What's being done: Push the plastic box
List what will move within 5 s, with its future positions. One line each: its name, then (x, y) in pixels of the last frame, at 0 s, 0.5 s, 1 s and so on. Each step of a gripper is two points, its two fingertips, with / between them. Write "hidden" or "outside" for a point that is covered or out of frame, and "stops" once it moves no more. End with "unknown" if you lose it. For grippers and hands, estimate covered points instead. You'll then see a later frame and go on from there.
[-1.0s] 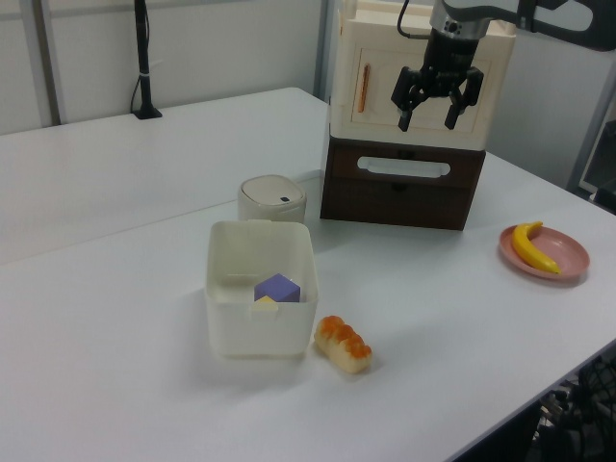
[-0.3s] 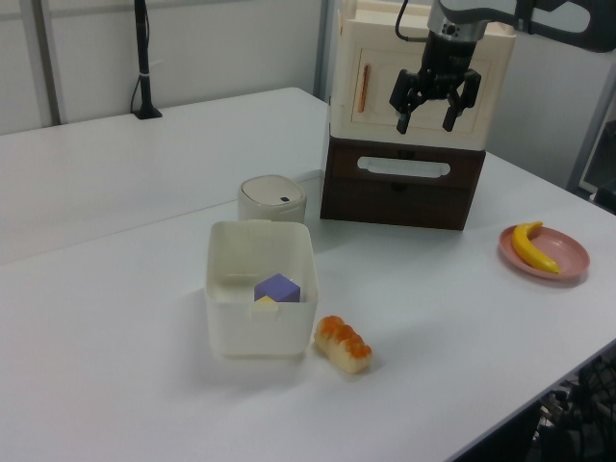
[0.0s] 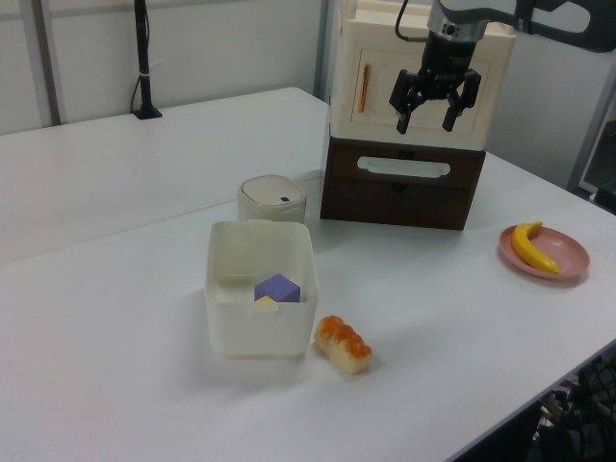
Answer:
white plastic box: (261, 288) (261, 288) (261, 288) (261, 288) (261, 288) (261, 288) (261, 288) (261, 288) (261, 288) (246, 287) (228, 284)
gripper: (445, 130)/(403, 132) (445, 130)/(403, 132) (445, 130)/(402, 133) (432, 149)/(396, 158) (419, 176)/(404, 194) (400, 211)/(401, 232) (370, 233)/(374, 257) (357, 247)/(364, 272) (333, 259)/(333, 287) (318, 253)/(313, 285) (304, 248)/(297, 280)

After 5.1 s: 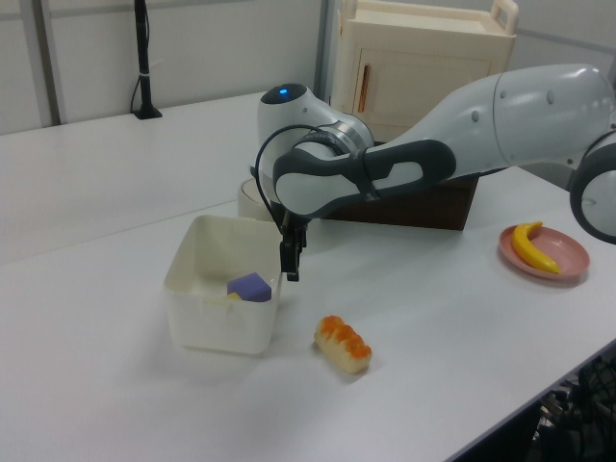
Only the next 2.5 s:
white plastic box: (225, 284) (200, 280) (192, 279) stops
gripper: (301, 247)/(294, 279) (272, 245)/(263, 278) (284, 207)/(272, 239) (380, 126)/(361, 155) (419, 138)/(377, 146) (434, 136)/(391, 138)

